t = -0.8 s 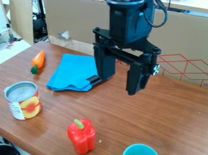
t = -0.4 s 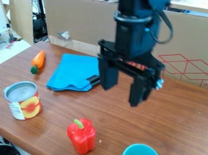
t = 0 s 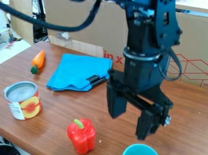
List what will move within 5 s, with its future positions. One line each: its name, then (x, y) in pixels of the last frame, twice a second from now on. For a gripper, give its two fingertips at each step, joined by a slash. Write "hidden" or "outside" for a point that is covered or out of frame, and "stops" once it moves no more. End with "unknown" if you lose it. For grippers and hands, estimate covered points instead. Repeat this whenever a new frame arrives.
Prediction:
turquoise plastic cup: (139, 153) (139, 153) (139, 154) (138, 154) (137, 154) (135, 154) (159, 133) (168, 106) (167, 99) (167, 97) (167, 96)
black robot gripper: (115, 117)/(142, 139) (126, 141)/(152, 154) (131, 147)/(154, 154) (135, 154)/(156, 154) (141, 154)/(153, 154) (145, 154)/(150, 154) (167, 135)/(173, 141) (174, 107)/(180, 115) (172, 100)/(177, 107) (171, 98)/(177, 105) (162, 97)/(169, 105)

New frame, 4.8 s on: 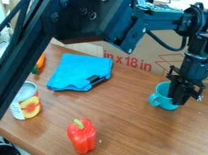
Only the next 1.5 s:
black robot gripper: (170, 97)/(176, 104) (149, 96)/(159, 107) (128, 95)/(142, 110) (106, 93)/(126, 114)

